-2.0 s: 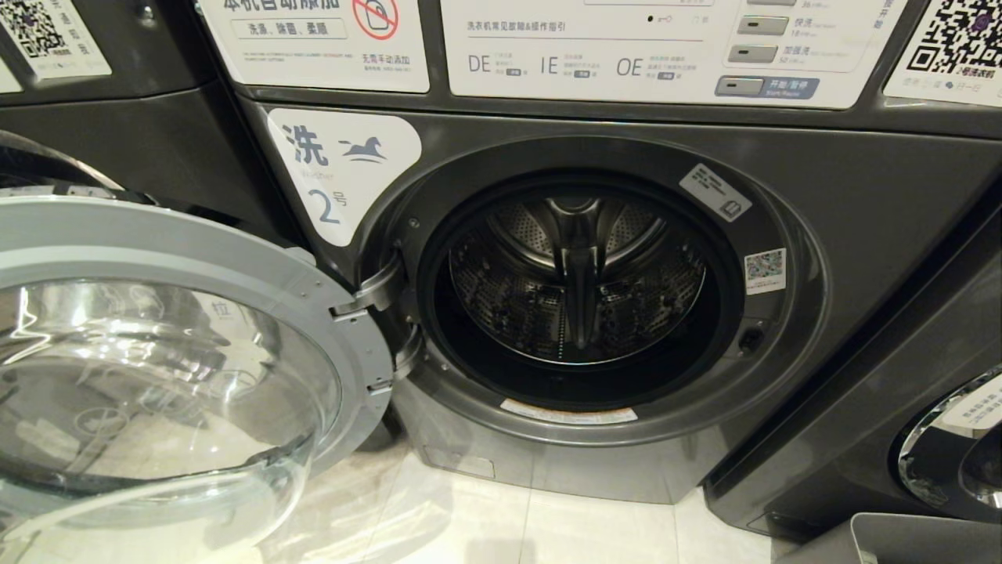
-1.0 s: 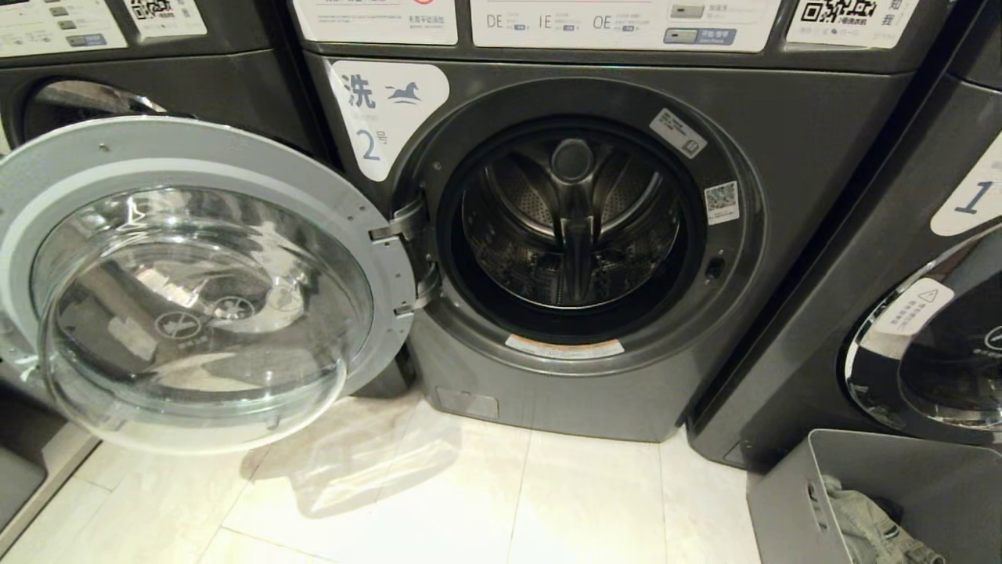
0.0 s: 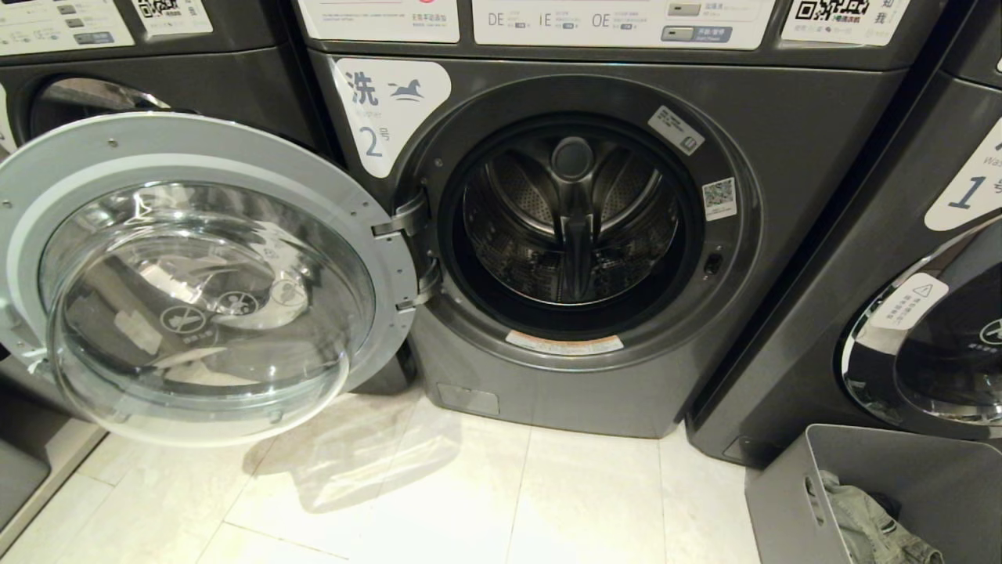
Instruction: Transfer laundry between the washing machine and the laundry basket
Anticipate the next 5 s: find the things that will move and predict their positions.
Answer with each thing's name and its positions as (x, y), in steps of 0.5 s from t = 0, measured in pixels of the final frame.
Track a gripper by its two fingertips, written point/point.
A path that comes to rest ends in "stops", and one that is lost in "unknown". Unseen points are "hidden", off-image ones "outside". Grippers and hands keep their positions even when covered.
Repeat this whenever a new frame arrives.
round washing machine door: (191, 273) (191, 273) (191, 273) (132, 301) (21, 393) (15, 400) (34, 400) (68, 399) stops

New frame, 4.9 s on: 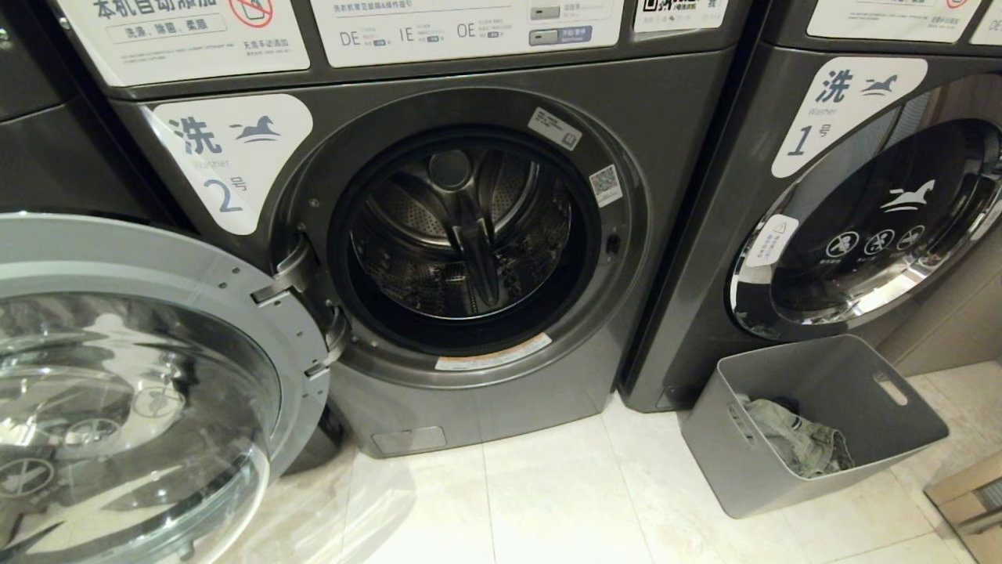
round washing machine door: (74, 403) (73, 403) (63, 409) (120, 374) (177, 338) (200, 324) (208, 316) (238, 281) (266, 247) (270, 245) (300, 247)

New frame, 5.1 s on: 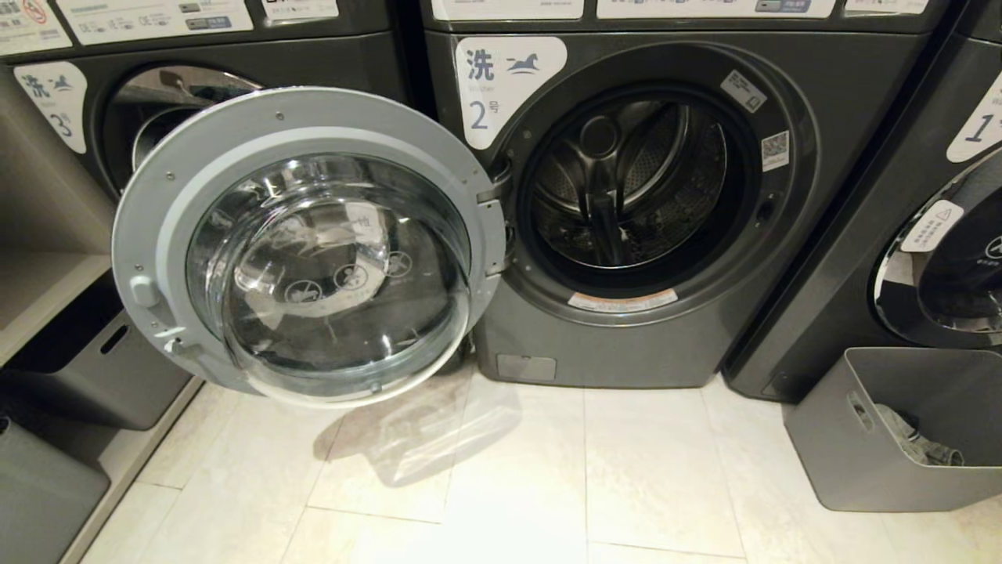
round washing machine door: (312, 248) (350, 249) (357, 258) (363, 267) stops
left gripper: outside outside outside outside outside outside outside (30, 209)/(29, 216) (73, 172)/(73, 180) (103, 186)/(103, 194) (135, 211)/(135, 219)

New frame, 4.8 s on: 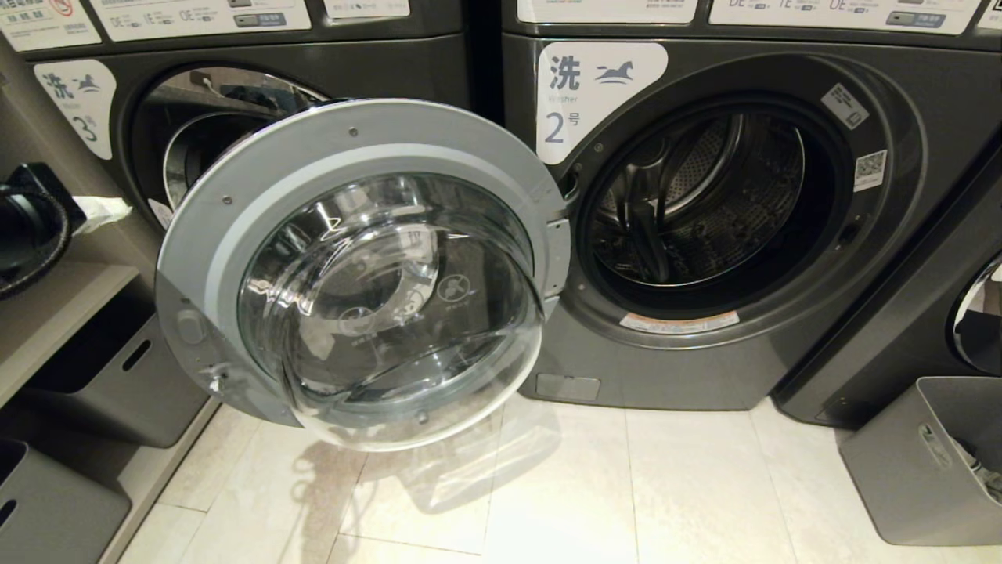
round washing machine door: (366, 271) (366, 271) (366, 271) (366, 271) (366, 271) (374, 283) (383, 295) (385, 298) (385, 298) (385, 309) (396, 333)
left gripper: (127, 204)/(127, 211) (146, 221)/(146, 229) (160, 227)/(160, 235) (161, 232)/(161, 240) (166, 237)/(166, 245) (172, 243)/(172, 251) (173, 241)/(173, 250) (186, 243)/(186, 253) (217, 258)/(217, 267) (235, 274)/(235, 284) (254, 299)/(254, 308)

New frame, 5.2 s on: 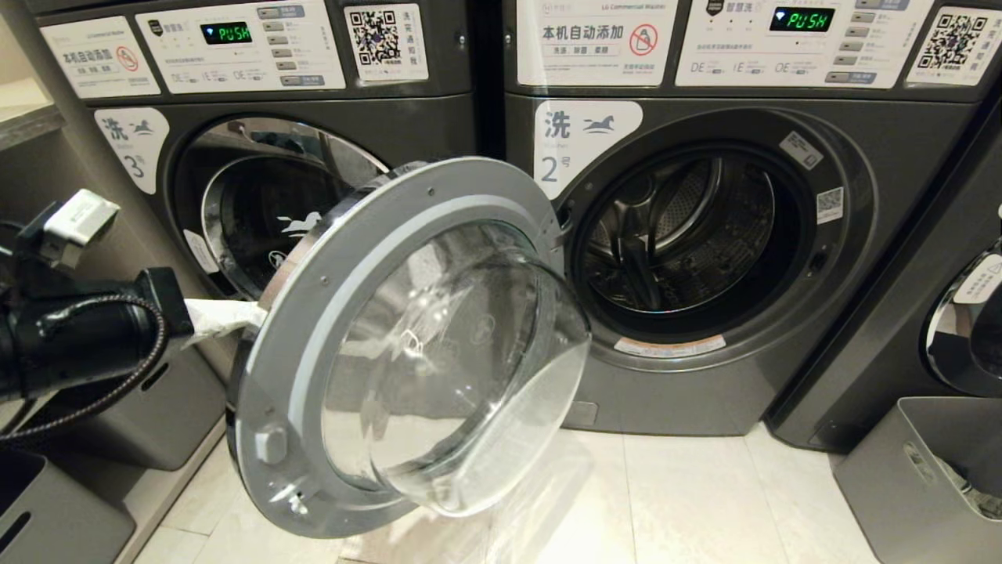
round washing machine door: (402, 343) (451, 371) (542, 389) (647, 374) (699, 337) (743, 299) (736, 277) (737, 280) (741, 294) (743, 313) (743, 319)
left gripper: (263, 310)/(263, 320) (334, 331)/(334, 342) (451, 399)/(451, 414) (648, 404)/(648, 417) (682, 383)/(683, 396) (687, 359)/(689, 372) (453, 318)/(454, 335) (281, 383)/(285, 397) (247, 364)/(252, 380) (246, 323)/(250, 340) (269, 285)/(271, 302)

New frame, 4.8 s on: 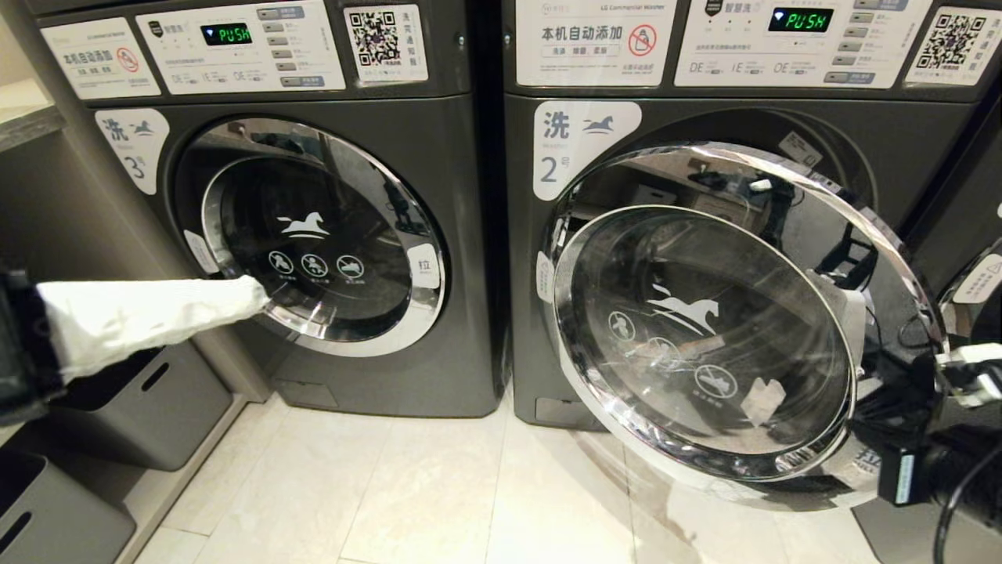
round washing machine door: (742, 326) (745, 310) (745, 299) (742, 287) (741, 285) (742, 287) (741, 286) (737, 277) (731, 266) (724, 255) (719, 248)
left gripper: (260, 287)/(263, 304) (281, 282)/(282, 299) (286, 280)/(288, 298) (283, 282)/(285, 299) (286, 281)/(288, 298) (293, 279)/(294, 296) (301, 279)/(302, 296) (312, 284)/(314, 301) (323, 288)/(324, 306) (330, 292)/(331, 309) (333, 293)/(335, 310)
right gripper: (849, 425)/(856, 418) (800, 401)/(808, 396) (845, 378)/(853, 371) (878, 406)/(886, 400) (887, 403)/(895, 397) (884, 385)/(892, 379) (879, 365)/(887, 360) (871, 342)/(879, 337) (865, 319)/(873, 314) (858, 299)/(866, 295) (847, 288)/(855, 284)

